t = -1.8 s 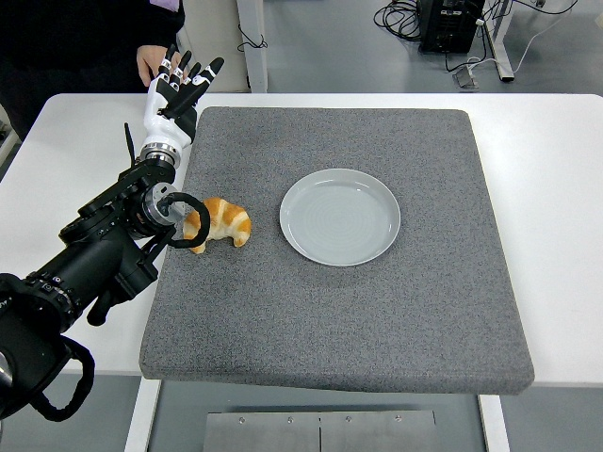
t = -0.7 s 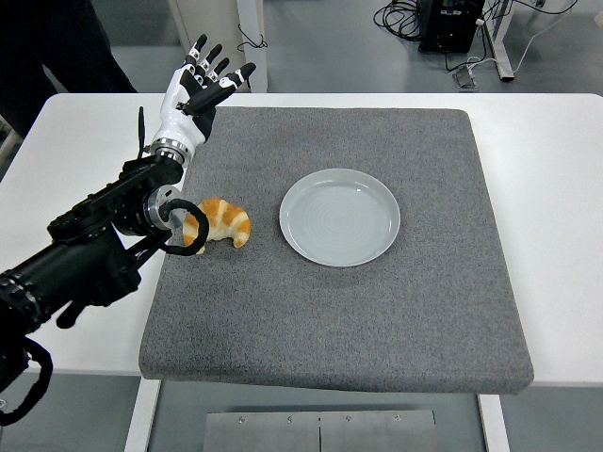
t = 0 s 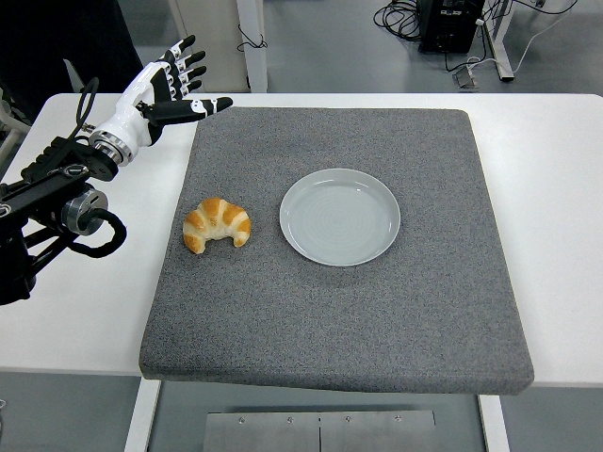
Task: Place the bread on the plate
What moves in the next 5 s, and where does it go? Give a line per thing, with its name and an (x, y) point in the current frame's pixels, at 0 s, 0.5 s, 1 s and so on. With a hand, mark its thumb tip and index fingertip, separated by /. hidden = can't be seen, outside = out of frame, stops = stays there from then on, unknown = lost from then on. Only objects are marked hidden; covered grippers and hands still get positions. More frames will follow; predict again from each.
black and white robot hand: (232, 102)/(194, 37) (225, 129)/(202, 50) (221, 156)/(212, 67) (219, 182)/(222, 92) (213, 202)/(229, 113) (204, 219)/(230, 134) (200, 237)/(234, 156) (211, 247)/(243, 170) (215, 249)/(245, 183) (220, 247)/(245, 202) (221, 234)/(242, 202)

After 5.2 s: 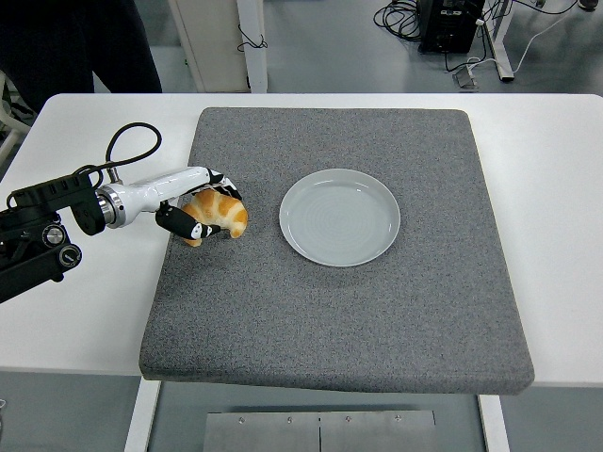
croissant: (213, 216) (213, 174) (219, 132) (251, 121) (295, 127) (332, 138) (344, 161) (344, 189) (336, 201) (334, 205) (334, 206)
black and white robot hand: (220, 229)/(241, 199) (220, 188)/(241, 156) (227, 147)/(249, 112) (258, 138)/(282, 102) (301, 144)/(328, 109) (336, 154)/(364, 121) (349, 177)/(376, 147) (348, 204)/(373, 177) (341, 215)/(364, 188) (337, 222)/(363, 187) (335, 229)/(368, 173)

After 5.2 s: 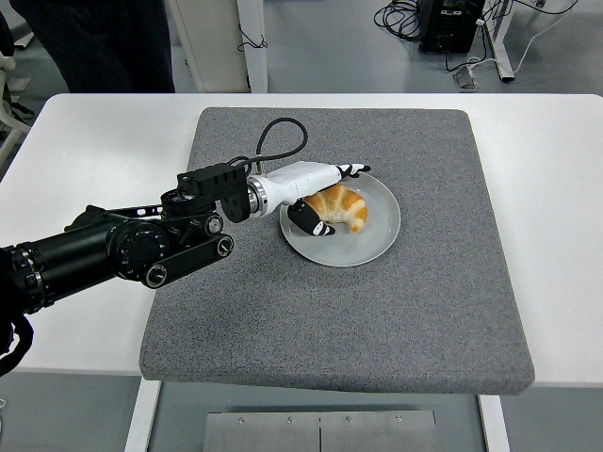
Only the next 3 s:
black and white robot hand: (334, 232)/(370, 168) (346, 227)/(373, 149) (359, 177)/(363, 93) (346, 131)/(326, 52) (315, 101)/(273, 45) (265, 67)/(214, 33) (236, 65)/(190, 46)

